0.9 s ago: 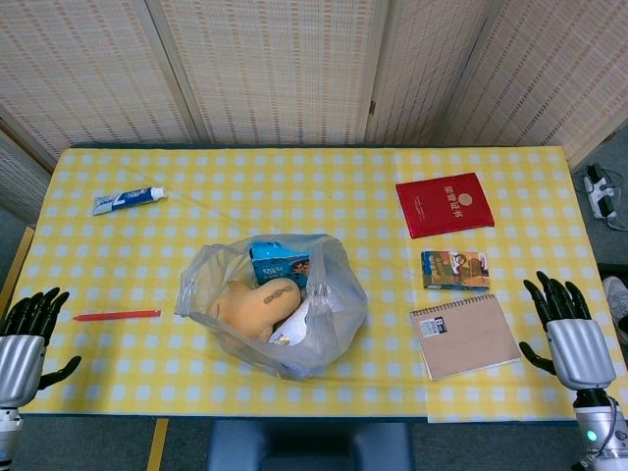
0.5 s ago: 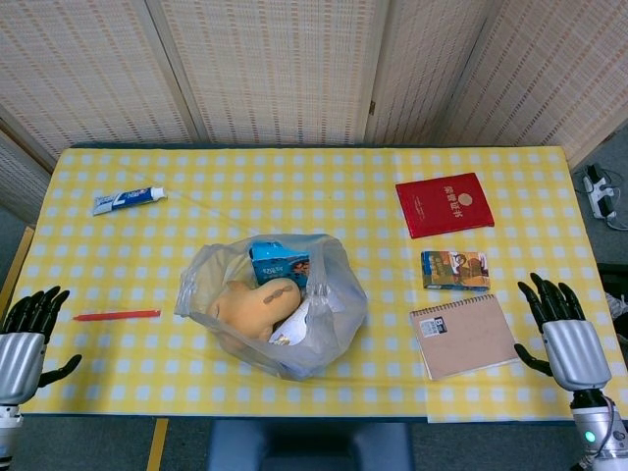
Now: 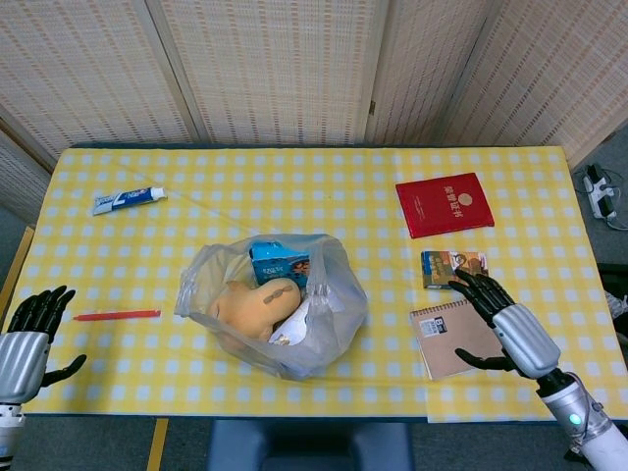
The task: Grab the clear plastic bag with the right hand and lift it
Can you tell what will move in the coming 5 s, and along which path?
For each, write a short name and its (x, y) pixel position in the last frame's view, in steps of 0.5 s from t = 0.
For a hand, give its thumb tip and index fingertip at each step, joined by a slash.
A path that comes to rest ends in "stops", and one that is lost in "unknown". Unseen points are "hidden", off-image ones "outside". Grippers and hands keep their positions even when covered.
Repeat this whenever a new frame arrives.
left robot hand: (84, 356)/(74, 291) (76, 356)/(61, 290) (71, 355)/(53, 289) (65, 354)/(44, 288) (60, 354)/(36, 288) (56, 354)/(31, 288) (54, 354)/(28, 288) (51, 354)/(23, 287) (47, 354)/(18, 287) (44, 355)/(13, 288) (39, 356)/(6, 290)
right robot hand: (456, 350)/(449, 283) (403, 347)/(380, 279) (374, 354)/(343, 285) (348, 360)/(333, 294) (329, 355)/(317, 286) (310, 351)/(282, 276) (302, 355)/(268, 278) (288, 362)/(250, 287) (265, 365)/(227, 292) (242, 363)/(204, 292) (224, 359)/(184, 288)

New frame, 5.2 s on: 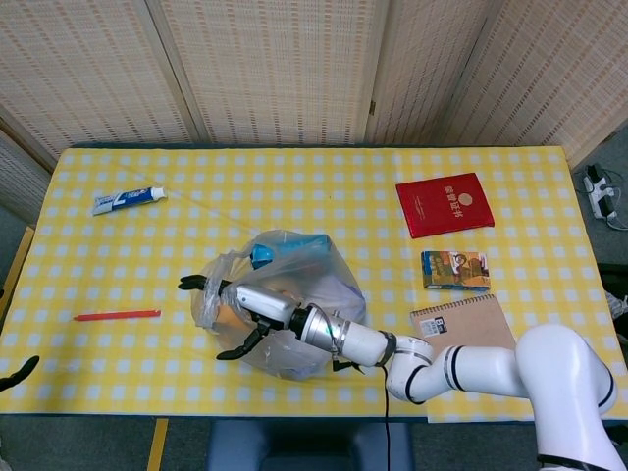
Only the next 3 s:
clear plastic bag with items inside: (281, 303) (278, 302) (276, 304) (277, 296) (279, 291) (264, 284) (218, 255)
right robot hand: (218, 357)/(179, 287) (205, 346)/(169, 270) (196, 333)/(165, 248) (205, 280)/(185, 248) (232, 257)/(223, 248) (213, 242)/(214, 247) (192, 206)/(201, 225)

